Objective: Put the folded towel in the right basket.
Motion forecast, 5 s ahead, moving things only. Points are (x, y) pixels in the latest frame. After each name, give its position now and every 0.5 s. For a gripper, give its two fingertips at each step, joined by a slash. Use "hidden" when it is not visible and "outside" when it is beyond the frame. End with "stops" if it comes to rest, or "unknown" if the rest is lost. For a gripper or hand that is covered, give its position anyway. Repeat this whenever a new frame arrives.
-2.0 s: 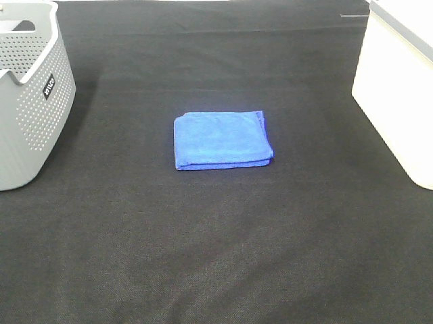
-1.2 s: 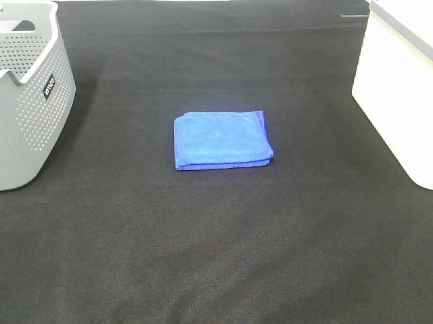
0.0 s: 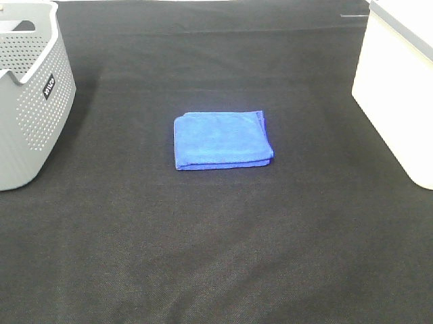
folded blue towel: (222, 140) (222, 140) (222, 140) (222, 140) (222, 140) (222, 140) (222, 140) (222, 140) (222, 140) (218, 141) (210, 141)
black robot gripper: outside outside outside outside outside outside (286, 40)/(345, 61) (249, 105)/(294, 122) (250, 123)/(290, 140) (234, 129)/(264, 142) (208, 140)/(219, 142)

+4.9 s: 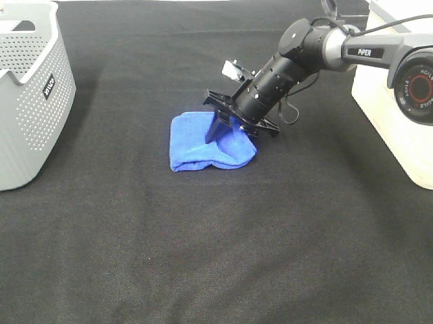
black robot gripper: (208, 142)/(220, 144) (211, 134)/(218, 136) outside outside outside outside outside outside outside outside outside

